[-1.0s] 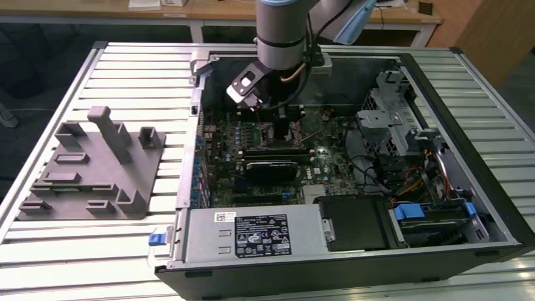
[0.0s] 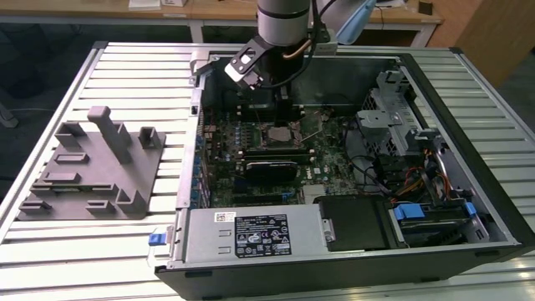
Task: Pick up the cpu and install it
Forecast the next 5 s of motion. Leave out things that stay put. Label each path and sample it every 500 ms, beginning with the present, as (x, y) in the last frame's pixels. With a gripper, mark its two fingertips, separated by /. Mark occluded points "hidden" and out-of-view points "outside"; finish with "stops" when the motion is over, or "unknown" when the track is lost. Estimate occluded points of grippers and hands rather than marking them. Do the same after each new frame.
gripper: (281, 134)/(277, 112) (281, 132)/(278, 109) (281, 131)/(278, 109) (281, 131)/(278, 109) (281, 128)/(278, 114) (280, 125)/(279, 118) (279, 122)/(279, 121) stops

